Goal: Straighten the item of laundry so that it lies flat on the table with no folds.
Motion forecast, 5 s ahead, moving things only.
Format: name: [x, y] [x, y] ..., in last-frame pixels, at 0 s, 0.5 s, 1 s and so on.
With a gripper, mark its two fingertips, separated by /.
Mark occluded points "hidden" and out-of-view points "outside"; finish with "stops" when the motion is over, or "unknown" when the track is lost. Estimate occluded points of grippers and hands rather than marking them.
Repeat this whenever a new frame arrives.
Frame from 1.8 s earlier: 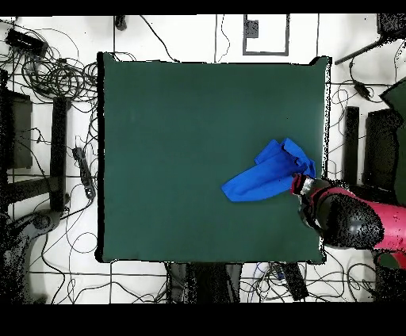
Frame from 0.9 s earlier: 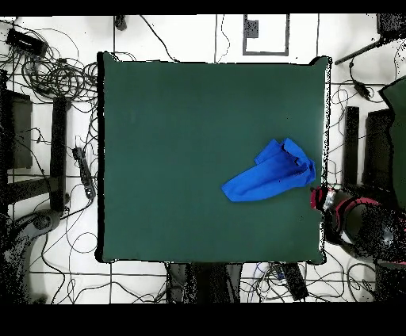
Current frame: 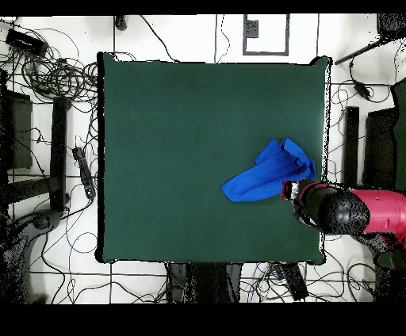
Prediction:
blue shirt: [271, 172] [271, 172] [271, 172] [271, 172] [272, 173] [272, 173] [274, 174] [275, 177] [276, 181] [276, 184] [276, 184]
gripper: [290, 182]/[303, 184] [279, 178]/[292, 179] [279, 173]/[291, 174] [279, 168]/[291, 169] [278, 168]/[290, 169] [282, 169]/[293, 170] [285, 170]/[296, 172] [291, 183]/[303, 184] [285, 202]/[297, 203] [274, 213]/[287, 212] [268, 215]/[281, 215]

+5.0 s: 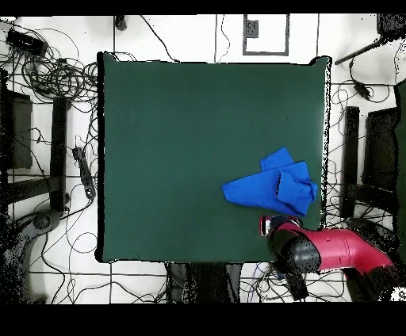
gripper: [268, 214]/[281, 215] [273, 199]/[286, 200] [284, 184]/[297, 186] [286, 179]/[299, 181] [278, 183]/[290, 185] [274, 188]/[285, 190] [280, 190]/[280, 190] [282, 189]/[282, 189] [295, 189]/[295, 189] [303, 194]/[303, 194] [302, 200]/[302, 200]

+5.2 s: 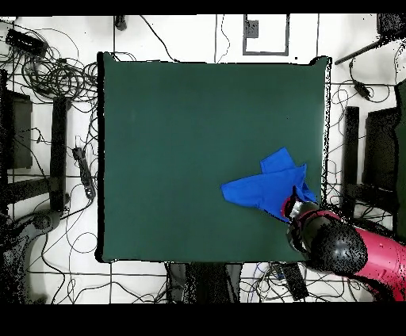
blue shirt: [275, 186] [272, 186] [262, 184] [248, 182] [226, 181] [203, 188] [175, 198] [147, 201] [127, 211] [125, 223] [124, 202]
gripper: [299, 202]/[299, 202] [288, 203]/[288, 203] [267, 198]/[267, 198] [235, 192]/[235, 192] [209, 192]/[209, 192] [185, 201]/[185, 201] [158, 206]/[158, 206] [133, 205]/[133, 205] [122, 219]/[122, 219] [113, 228]/[113, 228] [113, 205]/[113, 205]

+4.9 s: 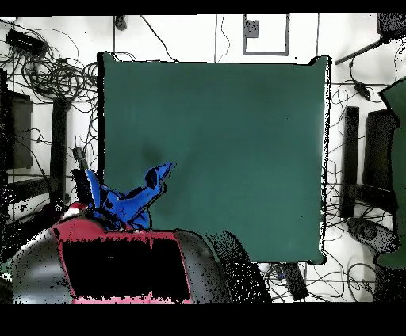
blue shirt: [124, 204] [121, 181] [111, 168] [112, 160] [122, 149] [144, 148] [188, 153] [211, 163] [219, 168] [223, 172] [229, 178]
gripper: [113, 210]/[113, 210] [100, 191]/[100, 191] [86, 176]/[86, 176] [90, 162]/[90, 162] [106, 140]/[106, 140] [147, 147]/[147, 147] [214, 155]/[214, 155] [256, 161]/[256, 161] [266, 167]/[266, 167] [271, 180]/[271, 180] [278, 200]/[278, 200]

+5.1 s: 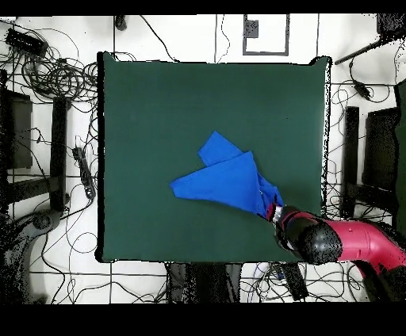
blue shirt: [230, 180] [232, 184] [232, 184] [233, 185] [234, 187] stops
gripper: [279, 207]/[279, 207] [275, 216]/[275, 216] [262, 216]/[274, 218] [265, 213]/[277, 215] [265, 207]/[277, 210] [272, 205]/[285, 209] [268, 191]/[281, 194] [255, 179]/[268, 181] [244, 174]/[257, 175] [244, 176]/[256, 178] [248, 177]/[260, 178]

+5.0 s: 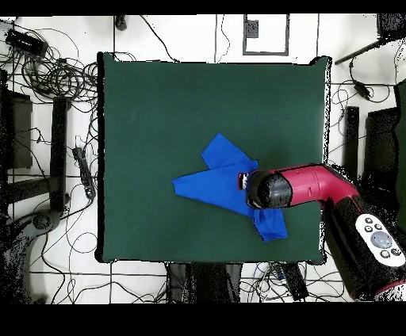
gripper: [248, 177]/[260, 178] [255, 172]/[267, 174] [252, 166]/[264, 168] [252, 166]/[263, 167] [259, 163]/[263, 163] [265, 161]/[265, 161] [264, 162]/[265, 162] [258, 161]/[270, 163] [254, 163]/[266, 165] [248, 165]/[260, 166] [252, 164]/[252, 164]

